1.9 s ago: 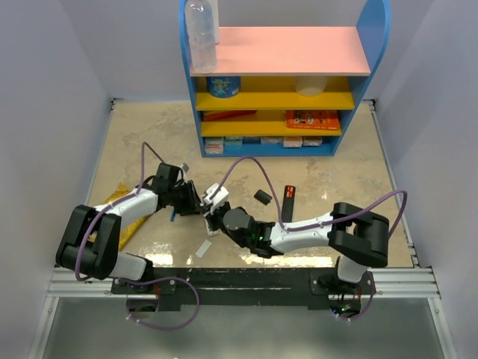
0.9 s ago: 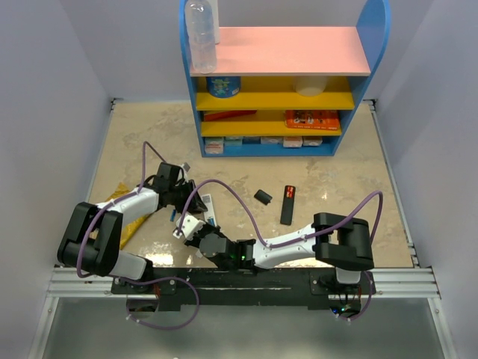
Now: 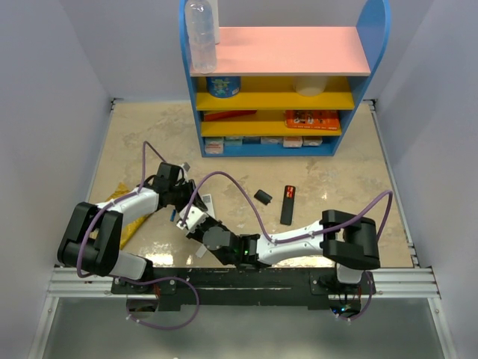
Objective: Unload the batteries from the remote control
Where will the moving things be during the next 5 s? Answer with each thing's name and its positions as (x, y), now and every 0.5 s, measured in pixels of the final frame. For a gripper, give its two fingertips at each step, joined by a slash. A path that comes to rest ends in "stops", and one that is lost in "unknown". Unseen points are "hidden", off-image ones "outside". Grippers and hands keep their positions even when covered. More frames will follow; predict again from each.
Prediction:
robot's right gripper: (192, 213)/(193, 212) (193, 212)/(194, 211) (194, 211)/(195, 210) (195, 209)/(196, 208) (196, 207)/(197, 206) (192, 212)/(193, 211) (194, 210)/(195, 209) (196, 209)/(197, 208) (202, 206)/(203, 205) (199, 207)/(200, 206) (193, 211)/(194, 210)

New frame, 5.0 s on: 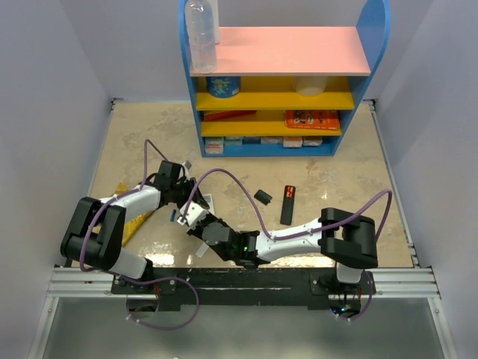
robot's left gripper: (203, 209)/(208, 207) (203, 208)/(208, 206) (203, 208)/(208, 206) (203, 208)/(208, 206) (203, 208)/(208, 206) (203, 208)/(208, 206) (203, 208)/(208, 206) (203, 208)/(208, 206) (202, 199)/(209, 196) (221, 183)/(230, 182) (232, 186)/(241, 186)
robot's right gripper: (193, 211)/(194, 210) (192, 210)/(193, 209) (192, 209)/(193, 208) (191, 208)/(192, 207) (191, 207)/(192, 206) (191, 209)/(192, 208) (197, 210)/(198, 210) (204, 208)/(205, 207) (229, 189)/(231, 188) (298, 160)/(300, 160) (305, 168)/(306, 168)

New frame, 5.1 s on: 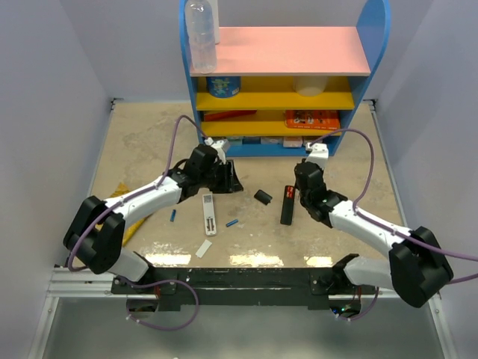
red battery: (291, 192) (290, 193) (288, 194) (288, 194) (287, 194) (274, 202) (273, 206) (273, 211) stops
robot's left gripper: (234, 188)/(242, 188) (239, 193)/(247, 193) (241, 193)/(248, 193) (242, 193)/(250, 193) (242, 193)/(250, 193) (246, 192)/(253, 191) (243, 199)/(250, 199) (249, 202)/(256, 202) (257, 190)/(264, 193) (267, 190)/(272, 196) (272, 198)/(272, 198)
robot's right gripper: (305, 171)/(306, 172) (301, 171)/(302, 172) (299, 169)/(300, 169) (298, 169)/(299, 169) (296, 171)/(297, 171) (284, 178)/(285, 178) (279, 180)/(280, 180) (283, 185)/(284, 185) (284, 176)/(286, 176) (279, 177)/(280, 177) (274, 180)/(283, 180)

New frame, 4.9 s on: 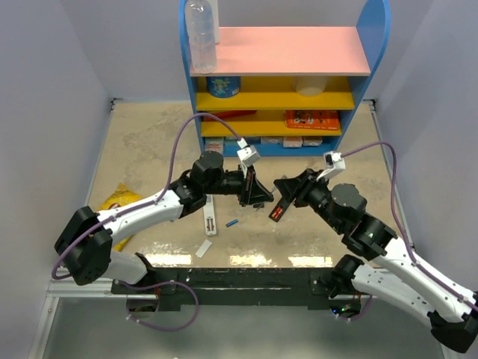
robot's left gripper: (273, 197)/(273, 197) (265, 204)/(265, 204) (264, 206)/(264, 206) (263, 208)/(263, 208) (258, 192)/(265, 207) (260, 189)/(270, 196) (261, 191)/(271, 196) (258, 199)/(267, 202) (256, 201)/(265, 204) (259, 207)/(265, 209) (263, 210)/(266, 211)
robot's right gripper: (275, 180)/(283, 180) (274, 188)/(286, 185) (267, 192)/(274, 190) (266, 195)/(269, 194) (283, 194)/(286, 193) (288, 196)/(291, 196) (287, 198)/(290, 198) (285, 193)/(288, 193) (284, 189)/(287, 189) (291, 199)/(294, 200) (291, 201)/(293, 202)

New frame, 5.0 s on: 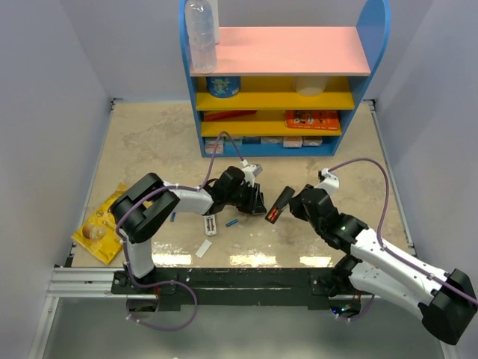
red battery: (272, 215) (272, 215) (272, 215) (272, 216) (273, 217) (272, 216) (268, 203) stops
robot's right gripper: (290, 201)/(293, 202) (292, 206)/(295, 207) (294, 209)/(296, 210) (293, 209)/(295, 210) (298, 210)/(300, 211) (295, 209)/(297, 210) (293, 205)/(295, 205) (299, 194)/(302, 195) (294, 203)/(297, 203) (291, 203)/(294, 203) (290, 203)/(293, 204)

